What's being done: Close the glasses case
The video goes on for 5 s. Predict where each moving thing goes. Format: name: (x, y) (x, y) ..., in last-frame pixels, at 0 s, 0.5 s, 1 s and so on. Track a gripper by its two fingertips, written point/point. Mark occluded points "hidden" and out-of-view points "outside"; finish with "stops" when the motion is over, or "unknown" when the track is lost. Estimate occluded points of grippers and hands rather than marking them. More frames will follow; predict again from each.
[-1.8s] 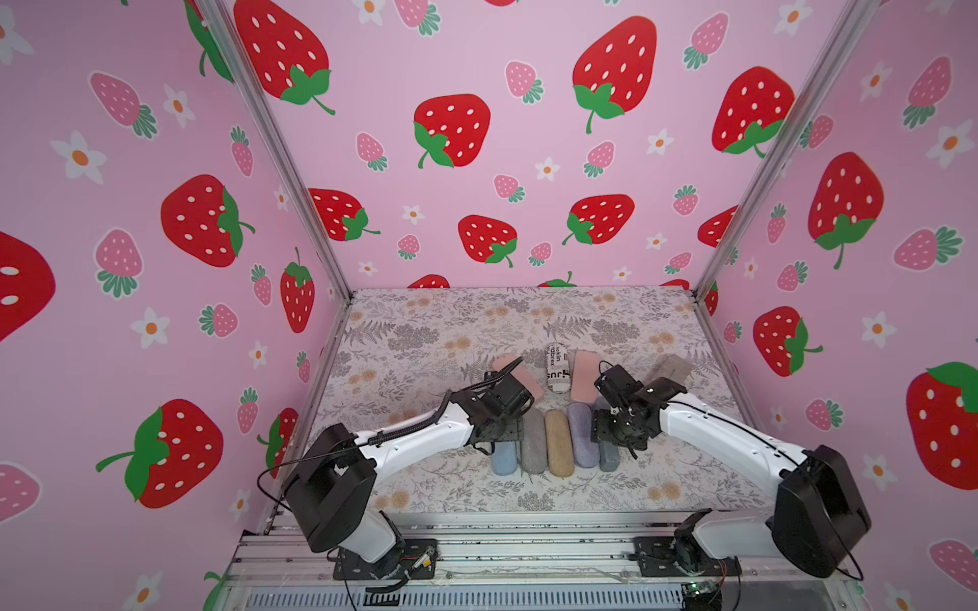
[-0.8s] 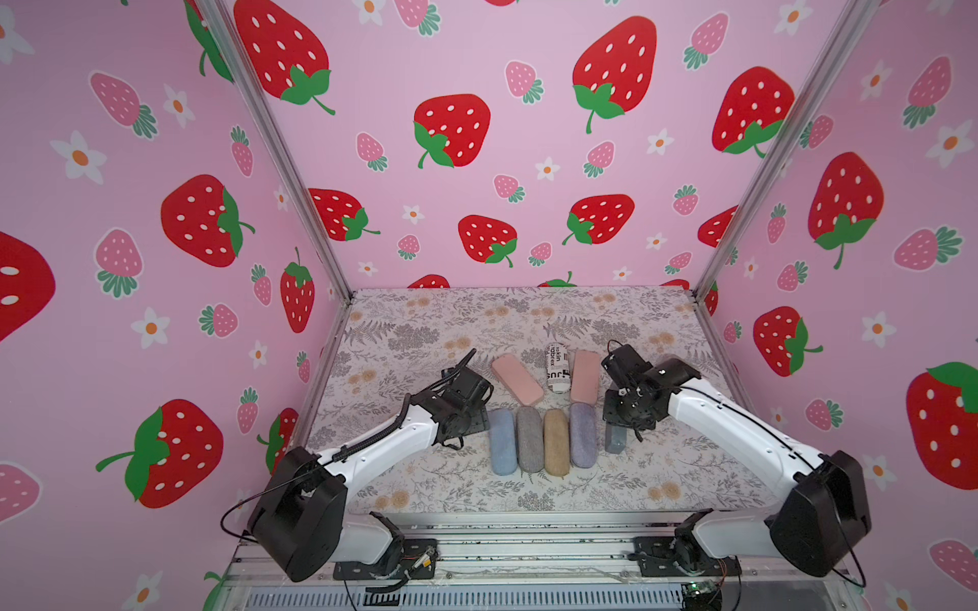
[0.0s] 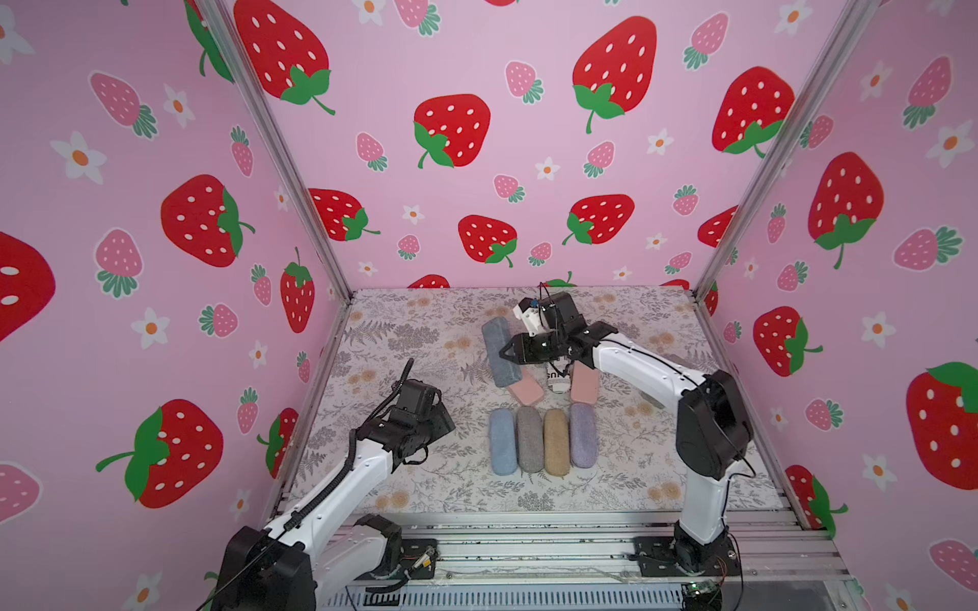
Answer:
blue-gray rectangular glasses case: (501, 351) (471, 364) (472, 371) (477, 373) stops
newspaper-print glasses case: (558, 368) (558, 368) (558, 368) (558, 368) (558, 368) (558, 368) (558, 368) (558, 368) (558, 368) (572, 366) (605, 401)
robot's left gripper: (420, 433)/(447, 417) (421, 434)/(447, 418) (422, 437)/(448, 421) (424, 437)/(449, 421) (426, 437)/(452, 420) (437, 437)/(461, 422) (446, 432)/(470, 418) (448, 431)/(473, 417) (449, 430)/(474, 416) (453, 429)/(477, 416) (460, 430)/(485, 418)
robot's right gripper: (494, 355)/(501, 355) (468, 365)/(474, 366) (468, 372)/(474, 373) (470, 374)/(480, 376) (475, 368)/(489, 369) (510, 354)/(535, 353) (536, 370)/(565, 370) (541, 374)/(565, 374) (546, 376)/(566, 376) (556, 374)/(577, 374) (597, 416)/(621, 418)

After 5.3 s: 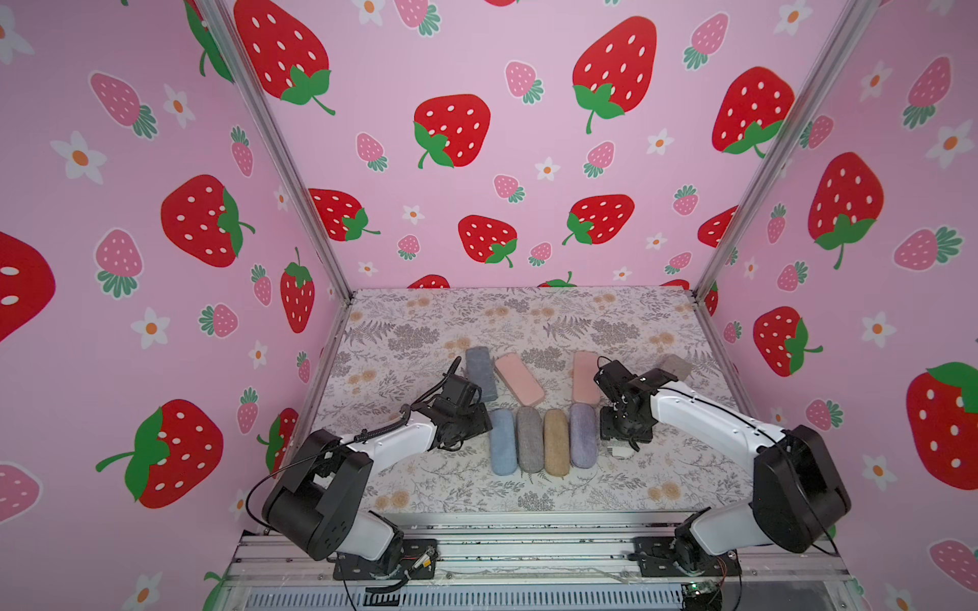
robot's left gripper: (464, 431)/(489, 421) (461, 434)/(486, 423) (460, 436)/(485, 425) (459, 435)/(485, 424) (478, 433)/(485, 430) (485, 431)/(491, 429) (487, 431)/(493, 429) (485, 431)/(492, 430) (462, 405)/(489, 396) (466, 378)/(495, 372) (472, 377)/(493, 373)
robot's right gripper: (608, 436)/(633, 439) (604, 446)/(628, 449) (600, 446)/(626, 450) (603, 446)/(633, 451) (627, 443)/(633, 444) (636, 446)/(641, 448) (623, 442)/(628, 443) (626, 435)/(639, 438) (620, 412)/(652, 420) (612, 397)/(648, 404) (612, 396)/(648, 404)

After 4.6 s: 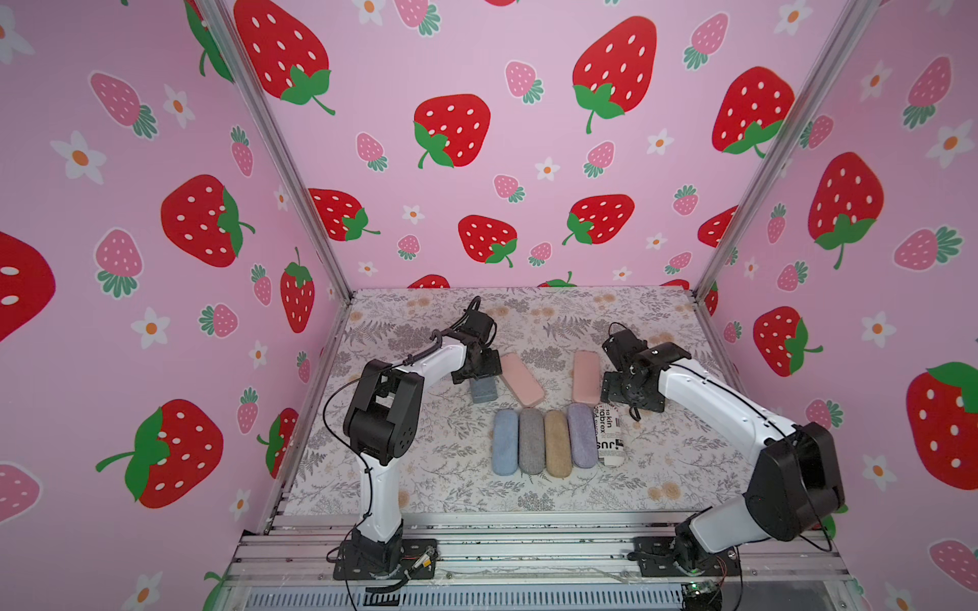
blue-gray rectangular glasses case: (481, 374) (481, 374) (492, 378) (503, 381) stops
gray rectangular glasses case: (666, 380) (666, 380) (666, 380) (666, 380) (666, 380) (666, 380) (666, 380) (666, 380) (666, 380) (645, 378) (626, 375)
robot's left gripper: (468, 376)/(496, 370) (472, 377)/(494, 373) (483, 381)/(505, 377) (494, 384)/(516, 381) (497, 384)/(519, 381) (495, 381)/(522, 377) (477, 388)/(505, 383) (465, 392)/(492, 385) stops
robot's right gripper: (612, 397)/(648, 404) (612, 396)/(648, 404) (611, 395)/(647, 403) (611, 397)/(647, 405) (611, 396)/(648, 405) (590, 382)/(627, 389) (581, 377)/(614, 384) (639, 368)/(673, 386) (649, 383)/(681, 403) (638, 384)/(659, 396) (602, 381)/(624, 387)

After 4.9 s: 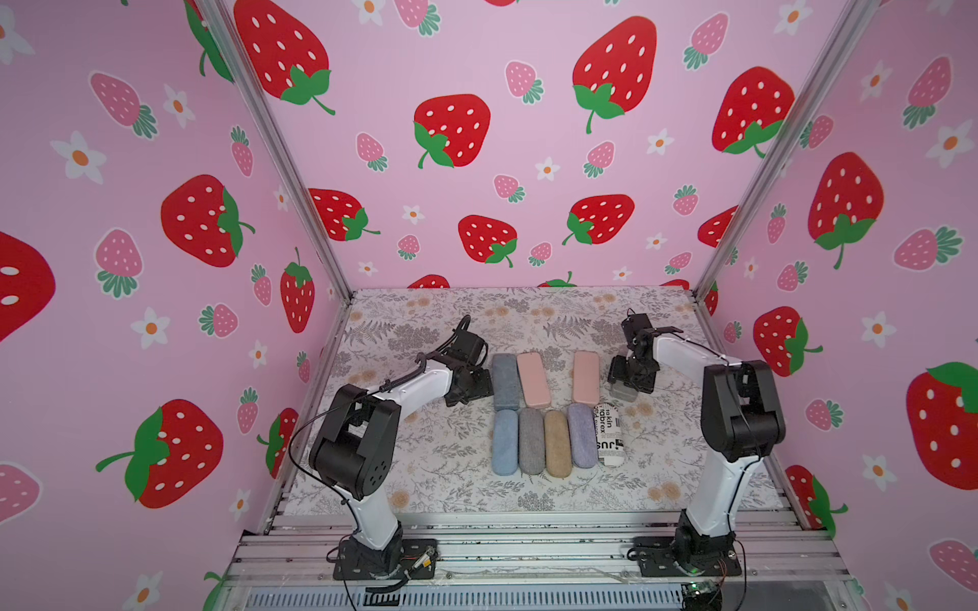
pink glasses case: (585, 377) (578, 377) (572, 376) (572, 376) (572, 376) (570, 376) stops
gray rectangular glasses case: (630, 376) (617, 374) (604, 373) (602, 371) (602, 371) (599, 371) (593, 370) stops
robot's left gripper: (462, 397)/(488, 389) (461, 398)/(487, 391) (461, 393)/(487, 386) (471, 386)/(481, 383) (477, 384)/(484, 382) (485, 379)/(492, 378) (493, 378)/(499, 377) (494, 377)/(501, 375) (494, 377)/(500, 375) (482, 381)/(500, 377) (445, 374)/(480, 366)
robot's right gripper: (609, 382)/(631, 389) (590, 382)/(612, 387) (586, 385)/(614, 390) (611, 372)/(619, 373) (626, 374)/(630, 376) (612, 369)/(614, 369) (594, 374)/(594, 374) (588, 375)/(588, 375) (588, 375)/(588, 375) (593, 379)/(598, 379) (613, 374)/(652, 380)

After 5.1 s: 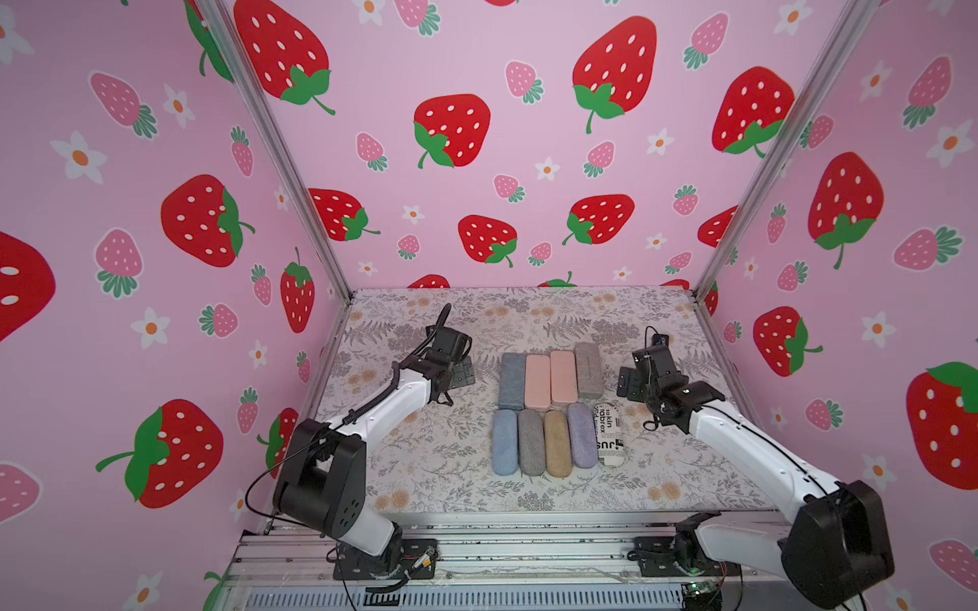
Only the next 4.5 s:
robot's left gripper: (427, 379)/(464, 371) (385, 391)/(425, 383) (372, 411)/(411, 402) (371, 407)/(411, 397) (366, 406)/(406, 395) (370, 411)/(409, 401) (373, 393)/(411, 384) (378, 381)/(415, 374) stops
robot's right gripper: (622, 378)/(662, 385) (641, 374)/(681, 381) (643, 375)/(681, 382) (635, 367)/(672, 370) (639, 367)/(677, 371) (640, 366)/(677, 371) (636, 371)/(670, 373) stops

